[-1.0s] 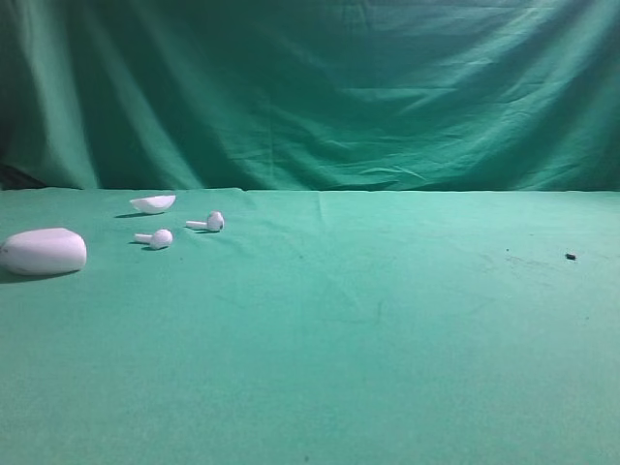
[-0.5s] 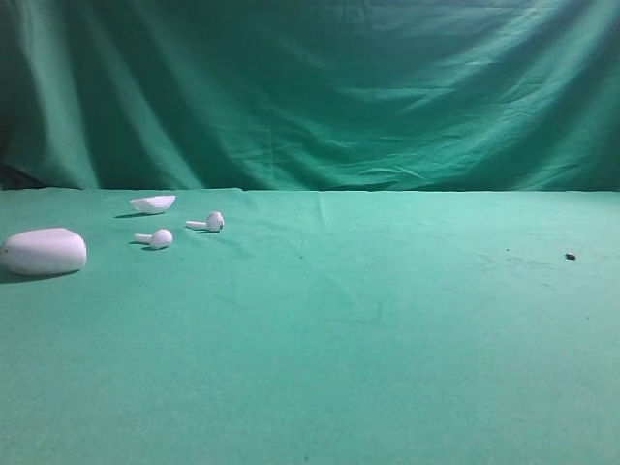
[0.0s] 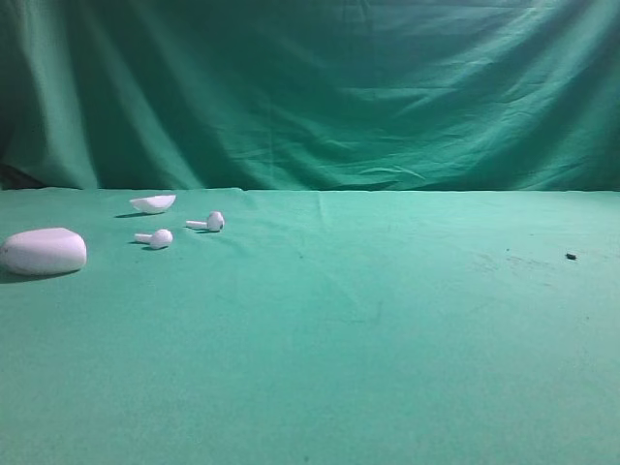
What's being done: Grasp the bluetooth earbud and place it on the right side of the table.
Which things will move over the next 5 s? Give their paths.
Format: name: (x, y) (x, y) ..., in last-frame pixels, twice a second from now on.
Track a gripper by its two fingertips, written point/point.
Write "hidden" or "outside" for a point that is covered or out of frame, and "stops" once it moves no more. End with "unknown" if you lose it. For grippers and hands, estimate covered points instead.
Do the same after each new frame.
white bluetooth earbud: (208, 222) (208, 222) (208, 222) (208, 222) (208, 222) (208, 222) (209, 222) (209, 221) (210, 220) (213, 202) (240, 134)
black robot gripper: outside outside outside (545, 51)/(563, 55) (372, 100)/(392, 101) (235, 165)/(270, 158) (202, 201)/(245, 192) (205, 211)/(238, 205) (207, 222)/(230, 218) (212, 210)/(229, 207) (240, 139)/(259, 135)

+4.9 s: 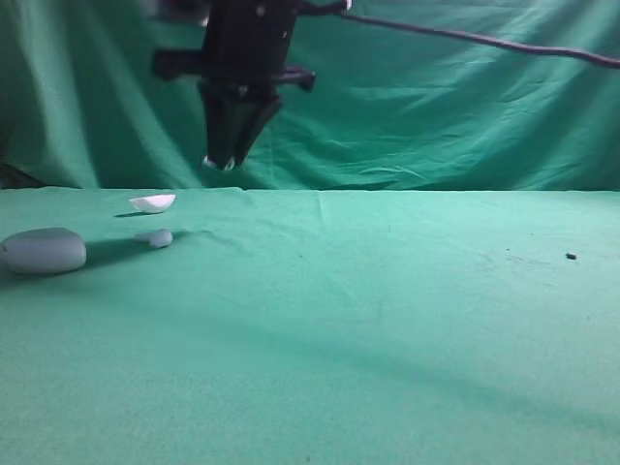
white bluetooth earbud: (219, 162) (363, 49) (545, 168) (600, 230) (598, 243) stops
black robot gripper: (219, 168)/(237, 163) (362, 50)/(380, 49) (547, 174)/(560, 173) (600, 239)/(617, 237) (579, 220)/(597, 210) outside outside outside outside outside outside

